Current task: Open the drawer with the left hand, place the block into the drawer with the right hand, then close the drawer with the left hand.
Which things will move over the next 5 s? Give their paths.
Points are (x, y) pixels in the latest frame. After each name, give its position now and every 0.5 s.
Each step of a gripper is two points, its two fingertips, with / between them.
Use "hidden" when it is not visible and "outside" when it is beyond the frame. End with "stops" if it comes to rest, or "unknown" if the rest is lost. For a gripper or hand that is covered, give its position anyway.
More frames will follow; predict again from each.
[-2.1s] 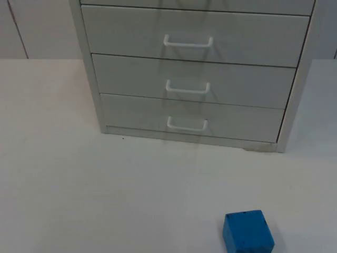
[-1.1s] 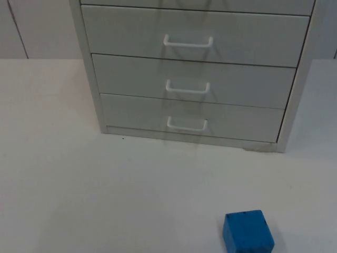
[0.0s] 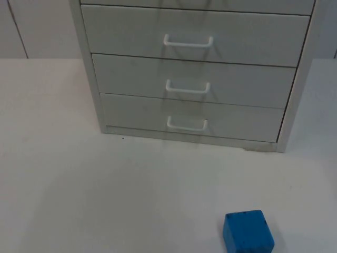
grey drawer with white handle: (191, 118) (191, 118) (191, 118) (191, 118) (191, 118) (191, 118) (191, 118) (191, 118) (191, 118) (189, 122) (183, 136)
robot's left gripper: outside outside outside/(29, 119) (133, 89)/(156, 113) (192, 113)/(191, 150) (194, 129)/(188, 159) (191, 125)/(186, 152) (191, 125)/(187, 152) (186, 129)/(183, 152) (182, 141)/(181, 144) (165, 178)/(165, 180)

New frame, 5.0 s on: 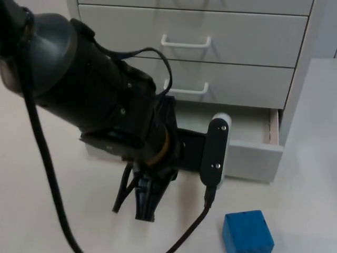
grey drawer with white handle: (184, 135) (178, 145) (177, 150) stops
robot's left gripper: (165, 177)/(165, 180) (158, 201)/(157, 203) (159, 215)/(158, 218) (157, 211)/(153, 244) (151, 180)/(148, 228) (141, 118)/(153, 171) (104, 109)/(136, 148) (4, 66)/(64, 96) outside outside outside

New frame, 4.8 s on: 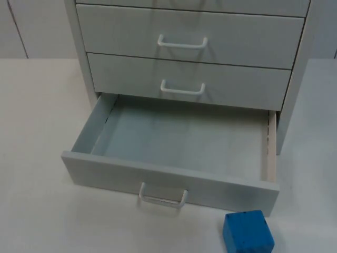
blue block: (249, 233) (249, 233) (249, 233) (249, 233) (249, 233) (249, 233) hidden (233, 211) (241, 186) (254, 137) (248, 141)
robot's right gripper: outside outside outside outside/(328, 247) outside/(287, 249) (225, 247)/(284, 240) (237, 245)/(269, 241) (218, 222)/(255, 215) (235, 194)/(272, 184) (249, 144)/(284, 139) (245, 130)/(276, 130)

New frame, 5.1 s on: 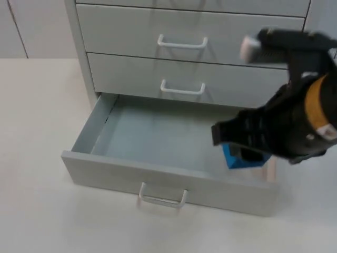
blue block: (246, 145) (225, 161) stops
robot's right gripper: (240, 145)/(271, 144) (213, 163)/(241, 160) (204, 156)/(247, 153) (187, 106)/(240, 99) (235, 175)/(287, 151) (329, 161)/outside outside outside outside outside outside

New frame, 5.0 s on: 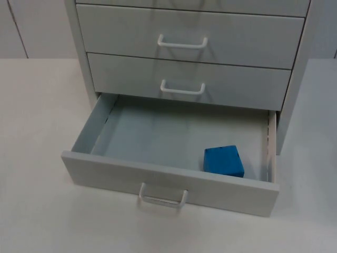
blue block: (223, 162) (223, 162) (223, 162) (223, 162) (223, 162) (223, 162) (223, 161) (230, 123) hidden hidden hidden
grey drawer with white handle: (177, 152) (177, 152) (177, 152) (177, 152) (177, 152) (177, 152) (177, 151) (184, 130) (186, 118) stops
robot's left gripper: outside outside outside/(31, 86) (35, 104)/(37, 104) (116, 172)/(116, 172) (149, 188)/(149, 188) (159, 191)/(159, 191) (184, 141)/(184, 141) (184, 114)/(184, 114) (191, 138)/(191, 138) (188, 149)/(188, 149)

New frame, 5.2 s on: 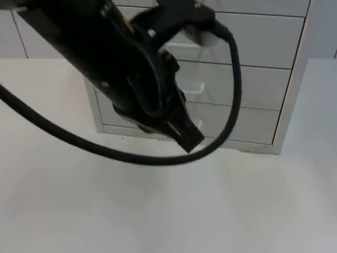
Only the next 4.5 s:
robot's left gripper: (185, 138)/(185, 138) (108, 60)/(108, 60) outside outside stops

